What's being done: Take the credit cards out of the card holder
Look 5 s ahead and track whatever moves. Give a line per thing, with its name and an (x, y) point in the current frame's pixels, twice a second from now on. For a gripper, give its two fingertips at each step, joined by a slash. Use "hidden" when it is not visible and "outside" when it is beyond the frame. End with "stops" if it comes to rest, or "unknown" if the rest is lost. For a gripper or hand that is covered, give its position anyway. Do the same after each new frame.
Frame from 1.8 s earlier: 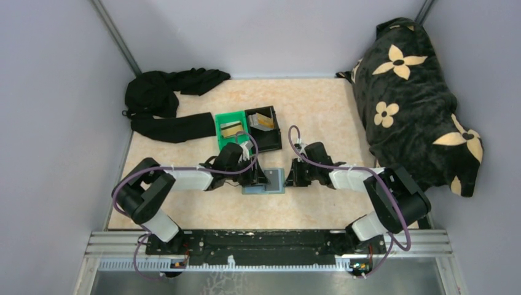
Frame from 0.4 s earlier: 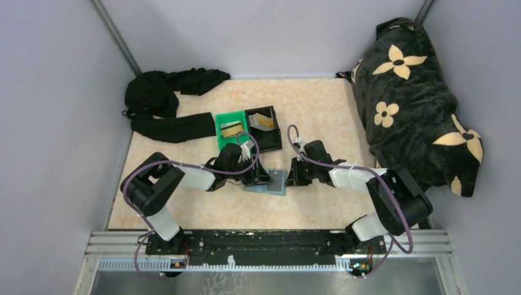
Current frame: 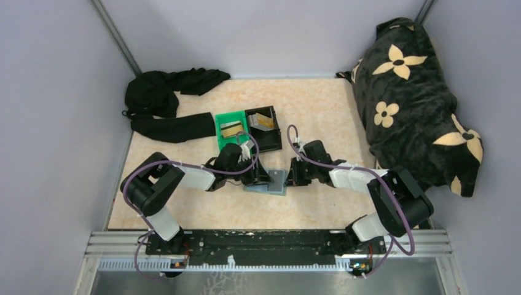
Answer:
dark credit card: (275, 181) (274, 181) (272, 181) (266, 178) (261, 175) (256, 173) stops
robot's left gripper: (267, 182)/(273, 181) (267, 182)/(273, 180) (266, 180)/(272, 178) (263, 178)/(269, 176) (256, 177)/(263, 176) (246, 166)/(254, 166) (249, 177)/(254, 177) (252, 177)/(256, 177) (255, 177)/(258, 177) (255, 178)/(259, 177) (249, 171)/(252, 171)
robot's right gripper: (284, 185)/(284, 185) (281, 186)/(281, 186) (274, 186)/(274, 186) (266, 181)/(266, 181) (261, 168)/(261, 168) (260, 169)/(261, 169) (261, 169)/(266, 169) (260, 172)/(268, 172) (257, 171)/(263, 171) stops

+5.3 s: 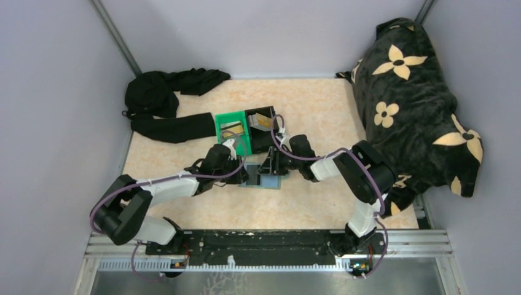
light blue card holder: (260, 176) (261, 176) (263, 175) (268, 171) (272, 170) (283, 164) stops
dark credit card: (253, 174) (257, 174) (259, 174) (266, 170) (270, 168) (284, 161) (283, 163) (270, 171) (267, 175) (260, 161) (237, 132)
robot's left gripper: (247, 177)/(250, 177) (250, 179)/(253, 179) (251, 179)/(253, 179) (249, 179)/(254, 178) (248, 179)/(254, 178) (245, 174)/(256, 174) (253, 154)/(261, 154) (267, 163)/(269, 165) (269, 168)/(269, 168) (260, 150)/(260, 150) (229, 123)/(229, 123)
robot's right gripper: (257, 172)/(263, 172) (256, 171)/(263, 172) (261, 173)/(261, 173) (271, 166)/(271, 166) (272, 168)/(272, 168) (290, 157)/(290, 157) (287, 159)/(287, 159) (274, 169)/(274, 169) (272, 171)/(272, 171) (279, 160)/(281, 160) (287, 163)/(290, 163)

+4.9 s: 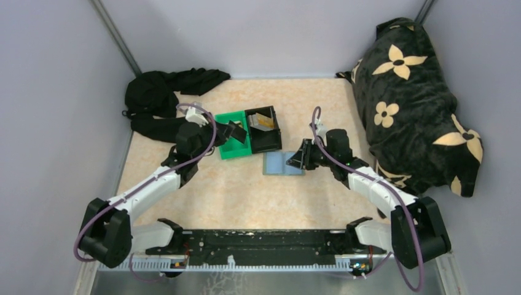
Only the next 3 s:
robot's left gripper: (233, 126)/(233, 126) (223, 122)/(223, 122) (228, 119)/(228, 119) (229, 120)/(229, 120) (226, 120)/(231, 117) (219, 113)/(230, 106) (235, 114)/(250, 109)

